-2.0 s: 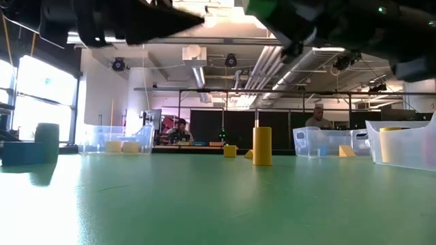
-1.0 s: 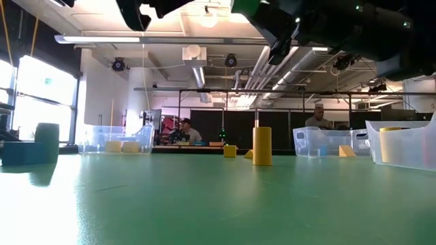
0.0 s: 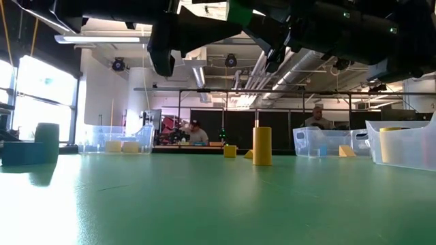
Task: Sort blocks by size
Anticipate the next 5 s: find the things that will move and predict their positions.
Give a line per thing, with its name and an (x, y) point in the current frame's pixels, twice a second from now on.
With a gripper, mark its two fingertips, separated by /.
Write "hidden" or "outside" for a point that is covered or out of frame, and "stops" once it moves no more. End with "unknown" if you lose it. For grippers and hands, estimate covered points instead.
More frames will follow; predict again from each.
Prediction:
green cube: (240, 12) (239, 9) (238, 13) (217, 19) (158, 56) (123, 94) (109, 116) (104, 137) (103, 146) stops
robot's left gripper: outside/(244, 25) (246, 3)/(246, 22) (244, 8)/(245, 16) (219, 17)/(222, 24) (160, 55)/(163, 59) (116, 95)/(120, 98) (103, 115)/(108, 117) (99, 140)/(103, 141) (100, 147)/(106, 149) (110, 134)/(118, 135) (148, 98)/(153, 93)
robot's right gripper: outside/(228, 13) outside/(227, 14) (227, 9)/(223, 37) (232, 52)/(235, 74) (242, 34)/(243, 58) (241, 38)/(244, 59) (241, 38)/(244, 59) (241, 38)/(244, 59) (241, 38)/(244, 59) (241, 40)/(244, 60) (243, 49)/(250, 65)

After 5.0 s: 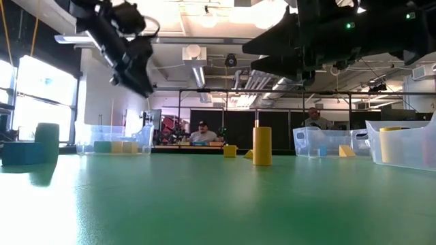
yellow triangular block: (250, 154) (250, 154) (250, 154) (250, 154) (250, 154) hidden hidden hidden (329, 129) (334, 150) (336, 152)
robot's left gripper: (148, 98)/(153, 93) (189, 70)/(189, 60) (189, 80)/(190, 71) (192, 86)/(193, 78) (192, 87)/(192, 79) (190, 91)/(191, 83) stops
robot's right gripper: (243, 49)/(250, 65) (264, 43)/(275, 52) (274, 24)/(281, 37) (256, 109)/(264, 112) (244, 141)/(256, 139) (245, 160)/(256, 157) (258, 144)/(262, 141) (292, 99)/(297, 97) (319, 127)/(326, 126) (326, 149)/(336, 146) (321, 134)/(330, 131)

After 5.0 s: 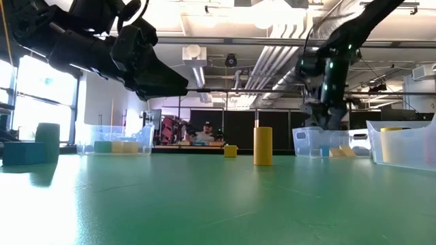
yellow cylinder: (262, 146) (262, 146) (262, 146) (262, 146) (262, 146) (279, 135) (355, 94) (409, 124) (414, 141) (416, 144) (416, 144)
robot's right gripper: (321, 134)/(330, 131) (295, 90)/(301, 90) (335, 59)/(330, 69) (279, 104)/(282, 111) (251, 136)/(255, 140) (248, 130)/(251, 132) (343, 81)/(347, 83) (387, 121)/(393, 121) (386, 126)/(398, 126) (382, 60)/(382, 74) outside

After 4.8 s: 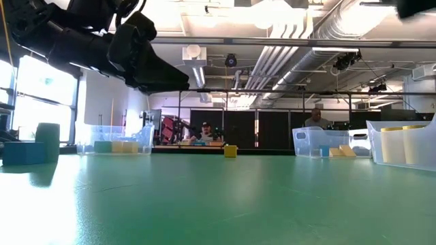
yellow triangular block: hidden hidden hidden hidden hidden hidden (341, 116) (334, 115) (325, 124) (323, 150) (322, 151)
robot's left gripper: (190, 87)/(190, 80) (190, 86)/(188, 81) (188, 87)/(185, 81) (188, 88)/(185, 81) (188, 88)/(185, 81) (188, 88)/(185, 81) (188, 88)/(185, 81) (187, 87)/(183, 79) (188, 87)/(186, 80) (186, 87)/(184, 79) (184, 66)/(182, 60)
robot's right gripper: outside outside outside outside outside outside outside (305, 86)/(307, 83) (315, 121)/(324, 121) (321, 147)/(329, 146) (317, 125)/(325, 123)

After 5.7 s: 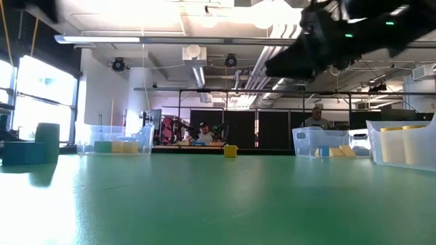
blue cylinder: hidden hidden hidden hidden hidden (104, 45) (143, 39) (144, 29) (197, 41) (324, 73) hidden
robot's left gripper: (61, 21)/(31, 6) outside outside outside outside (106, 40)/(101, 36) (145, 34)/(142, 29) (145, 22)/(141, 18) (144, 45)/(137, 39) (137, 76)/(129, 70) (137, 76)/(129, 71)
robot's right gripper: (264, 67)/(265, 74) (262, 93)/(263, 98) (256, 81)/(254, 88) (256, 81)/(254, 88) (255, 81)/(253, 88) (222, 90)/(220, 92) (156, 51)/(165, 57) (140, 16)/(148, 29) (181, 40)/(186, 45) (412, 76)/(418, 78) outside

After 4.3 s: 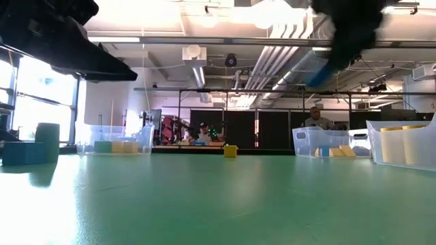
green cylinder: (47, 143) (47, 143) (47, 143) (47, 143) (47, 143) (47, 143) (47, 143) (48, 143) (62, 132) (94, 105) (80, 121)
robot's left gripper: (137, 76)/(129, 69) (137, 76)/(129, 70) (137, 76)/(129, 70) (138, 73)/(130, 67) (122, 73)/(119, 70) (43, 95)/(38, 94) (43, 119)/(44, 120) (55, 129)/(55, 131) (61, 124)/(60, 125) (102, 88)/(102, 87) (83, 111)/(83, 111)
robot's right gripper: (322, 69)/(326, 74) outside outside outside (316, 64)/(325, 67) (246, 41)/(248, 54) (235, 64)/(238, 75) stops

